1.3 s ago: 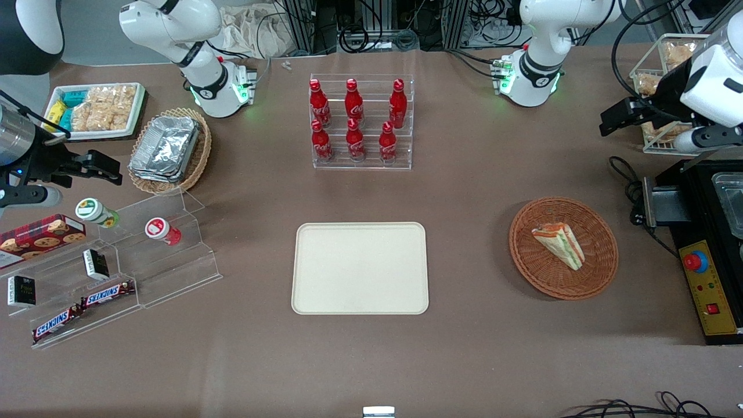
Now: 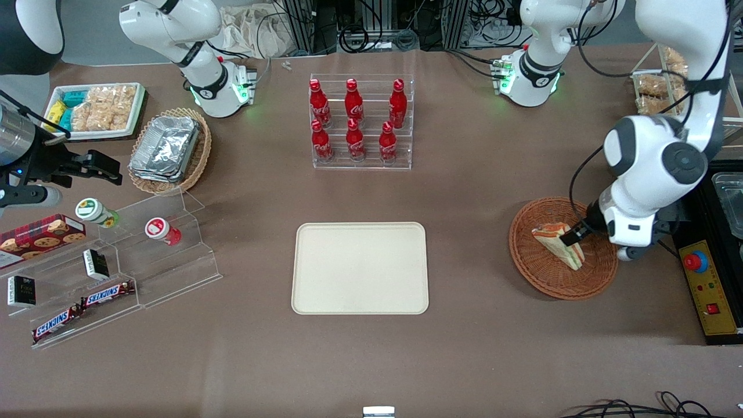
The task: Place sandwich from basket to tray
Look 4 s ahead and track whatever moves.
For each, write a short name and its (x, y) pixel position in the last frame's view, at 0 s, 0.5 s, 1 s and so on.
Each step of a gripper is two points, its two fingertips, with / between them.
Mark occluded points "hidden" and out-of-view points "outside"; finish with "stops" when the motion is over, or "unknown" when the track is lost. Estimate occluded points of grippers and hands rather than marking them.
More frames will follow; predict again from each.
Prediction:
wrapped triangular sandwich: (560, 244) (560, 245) (560, 247) (539, 241) (472, 246) (424, 258) (413, 266) stops
right gripper: (564, 242)/(572, 232) (560, 246)/(570, 236) (556, 251)/(567, 240) (533, 243)/(546, 232) (464, 246)/(480, 242) (416, 259)/(433, 260) (403, 268)/(421, 269) (400, 261)/(422, 265) (471, 236)/(492, 240)

